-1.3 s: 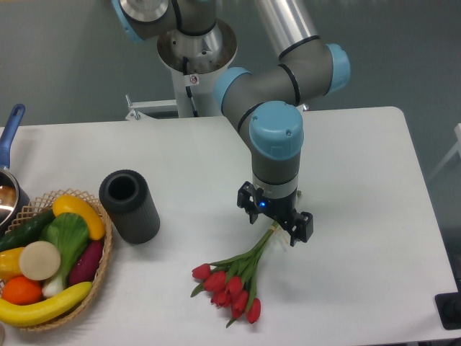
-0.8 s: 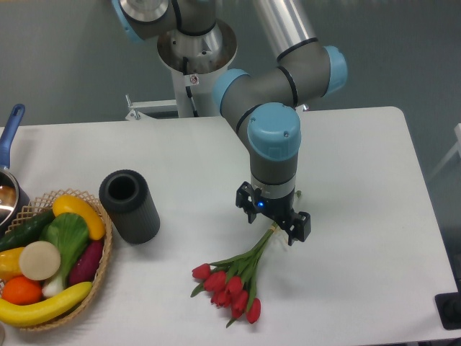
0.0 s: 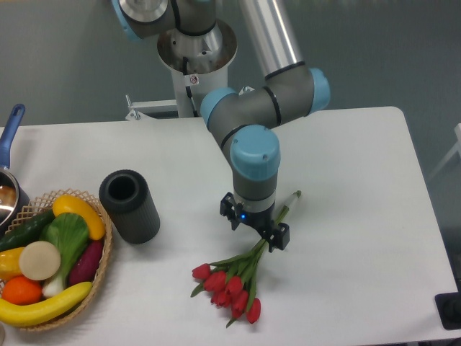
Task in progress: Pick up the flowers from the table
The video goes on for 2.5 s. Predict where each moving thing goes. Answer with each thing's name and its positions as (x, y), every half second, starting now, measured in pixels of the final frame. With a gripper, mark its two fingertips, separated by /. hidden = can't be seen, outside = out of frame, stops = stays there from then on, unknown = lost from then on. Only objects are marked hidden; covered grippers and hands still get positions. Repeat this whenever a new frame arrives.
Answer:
bunch of red tulips: (243, 268) (243, 268) (243, 268) (243, 268) (260, 258) (273, 250)
gripper: (271, 248)/(237, 227) (264, 251)/(232, 231) (270, 259)/(239, 240) (259, 250)/(259, 250) (269, 245)/(269, 245) (292, 227)/(292, 227)

